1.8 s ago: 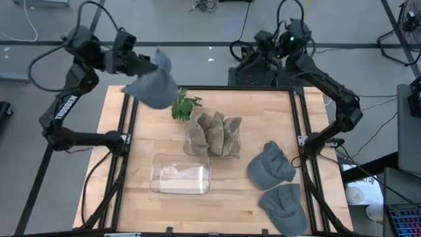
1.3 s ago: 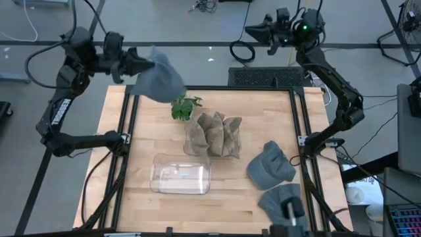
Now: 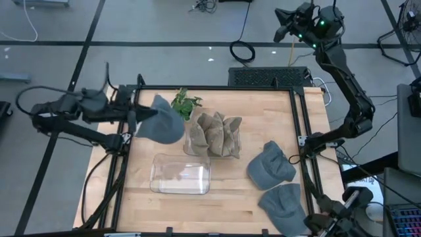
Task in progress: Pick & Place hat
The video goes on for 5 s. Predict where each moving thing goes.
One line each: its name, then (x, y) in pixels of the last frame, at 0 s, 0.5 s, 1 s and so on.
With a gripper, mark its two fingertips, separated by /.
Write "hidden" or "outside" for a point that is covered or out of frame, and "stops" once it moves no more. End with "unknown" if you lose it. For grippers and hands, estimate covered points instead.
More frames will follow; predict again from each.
blue-grey baseball cap: (161, 122) (165, 143) (160, 157) (155, 170) (161, 172) (166, 174) stops
robot's left gripper: (158, 110)/(158, 111) (163, 132)/(163, 133) (162, 152)/(163, 152) (158, 162)/(158, 162) (163, 163)/(164, 163) (159, 162)/(166, 161) (157, 136)/(160, 139) (142, 100)/(140, 107) (129, 76)/(131, 85) (126, 66)/(132, 75) (126, 65)/(132, 74)
robot's right gripper: (275, 10)/(275, 10) (277, 10)/(277, 10) (275, 13)/(275, 13) (274, 14)/(274, 14) (264, 20)/(264, 20) (264, 20)/(264, 20) (265, 30)/(265, 30) (261, 42)/(265, 36) (265, 67)/(274, 60) (258, 91)/(265, 83) (244, 133)/(252, 127)

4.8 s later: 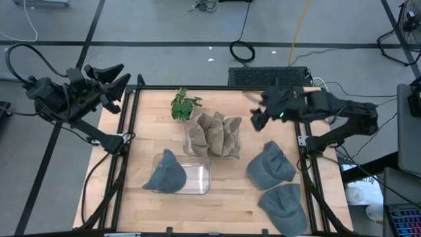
blue-grey baseball cap: (270, 167) (270, 167) (270, 167) (270, 167) (270, 167) (275, 164) (278, 162) (275, 165) (260, 170) (256, 169) (253, 150)
robot's left gripper: (126, 65)/(132, 74) (127, 66)/(133, 75) (128, 68)/(135, 77) (130, 70)/(137, 79) (131, 71)/(138, 81) (131, 71)/(139, 82) (131, 71)/(139, 82) (131, 71)/(139, 82) (131, 71)/(139, 82) (134, 73)/(141, 83) (137, 75)/(145, 85)
robot's right gripper: (251, 110)/(258, 104) (243, 169)/(251, 163) (244, 187)/(253, 182) (250, 186)/(258, 180) (251, 185)/(258, 179) (254, 179)/(261, 173) (265, 173)/(266, 172) (266, 174)/(266, 174) (268, 170)/(268, 170) (274, 163)/(274, 163) (274, 142)/(275, 142)

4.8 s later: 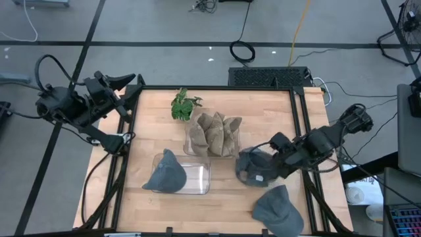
blue-grey baseball cap: (256, 167) (250, 124) (243, 81) (234, 57) (215, 66) (200, 96) (198, 113) (200, 116) (201, 118) (203, 120) (191, 108)
robot's left gripper: (137, 75)/(145, 85) (135, 72)/(142, 82) (133, 70)/(140, 78) (132, 65)/(137, 67) (138, 67)/(139, 68) (140, 68)/(137, 68) (162, 88)/(157, 87) (174, 93)/(167, 91) (184, 106)/(180, 102) (183, 102)/(182, 101) (179, 94)/(178, 94)
robot's right gripper: (275, 158)/(275, 158) (276, 120)/(276, 120) (269, 89)/(269, 89) (258, 72)/(258, 72) (240, 81)/(240, 81) (233, 109)/(233, 109) (234, 125)/(234, 125) (238, 132)/(238, 132) (239, 132)/(239, 132) (239, 132)/(239, 132) (242, 126)/(243, 123)

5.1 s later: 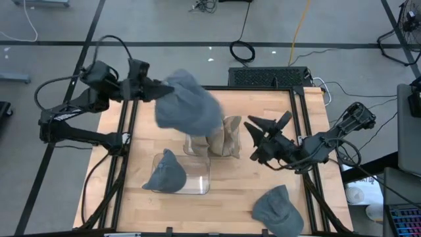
blue-grey baseball cap: (187, 105) (180, 101) (168, 100) (168, 98) (172, 118) (176, 137) (178, 160) (175, 165) (176, 168) stops
robot's left gripper: (174, 88)/(174, 88) (167, 84)/(166, 84) (167, 89)/(166, 90) (165, 82)/(165, 82) (173, 94)/(173, 95) (179, 125)/(179, 126) (181, 150)/(181, 151) (181, 161)/(181, 161) (181, 166)/(181, 167) (183, 172)/(184, 172) (184, 172)/(187, 174)
robot's right gripper: (245, 122)/(248, 117) (239, 112)/(248, 102) (229, 87)/(237, 79) (241, 59)/(250, 54) (239, 56)/(248, 50) (241, 54)/(249, 49) (241, 55)/(249, 49) (241, 55)/(249, 49) (241, 55)/(249, 49) (241, 55)/(249, 49) (238, 60)/(246, 54)

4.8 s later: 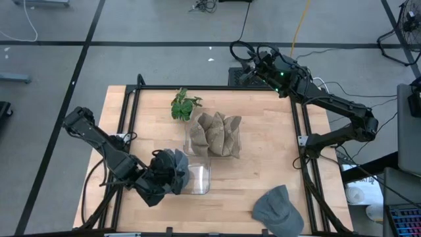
robot's left gripper: (184, 173)/(185, 173) (181, 167)/(187, 171) (180, 154)/(184, 159) (177, 140)/(177, 151) (167, 129)/(166, 142) (168, 132)/(165, 145) stops
robot's right gripper: (239, 58)/(247, 52) (238, 61)/(246, 54) (237, 69)/(243, 61) (235, 81)/(241, 73) (237, 106)/(241, 97) (238, 127)/(243, 118) (248, 160)/(251, 152) (271, 191)/(272, 183) (276, 185)/(278, 176) (279, 189)/(280, 181) (277, 195)/(279, 189)

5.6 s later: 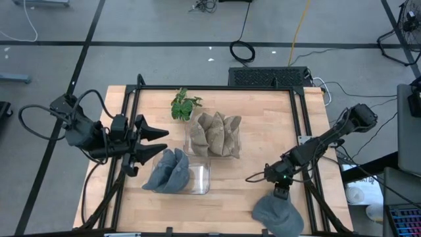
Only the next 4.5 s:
blue-grey baseball cap: (278, 213) (276, 202) (267, 181) (258, 170) (248, 159) (232, 147) (217, 149) (213, 153) (208, 156) (205, 159)
robot's left gripper: (169, 132)/(167, 145) (172, 126)/(170, 137) (175, 119)/(174, 129) (174, 116)/(174, 125) (174, 108)/(176, 117) (181, 102)/(182, 112) (179, 99)/(179, 111) (191, 116)/(189, 129) (203, 132)/(200, 145) (200, 144)/(199, 148)
robot's right gripper: (281, 195)/(281, 195) (279, 190)/(279, 190) (272, 174)/(272, 174) (266, 168)/(266, 168) (255, 152)/(255, 152) (239, 140)/(239, 140) (220, 143)/(220, 143) (209, 149)/(209, 149) stops

